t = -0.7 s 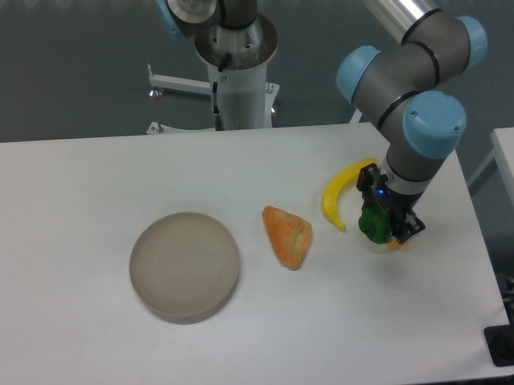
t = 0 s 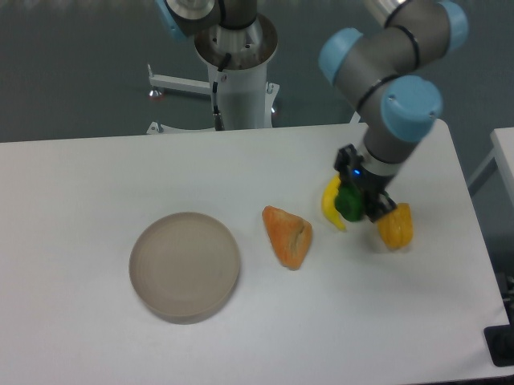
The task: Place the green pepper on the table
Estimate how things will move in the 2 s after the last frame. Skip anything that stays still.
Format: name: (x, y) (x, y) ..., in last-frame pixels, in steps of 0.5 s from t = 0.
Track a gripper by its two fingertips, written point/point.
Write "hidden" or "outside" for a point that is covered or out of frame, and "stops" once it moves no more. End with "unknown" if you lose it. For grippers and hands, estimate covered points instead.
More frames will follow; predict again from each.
green pepper: (353, 201) (299, 181) (272, 179) stops
gripper: (356, 208)/(355, 206) (297, 180)/(295, 176) (267, 190)/(255, 171) (294, 202)/(269, 169) (347, 238)/(317, 204)

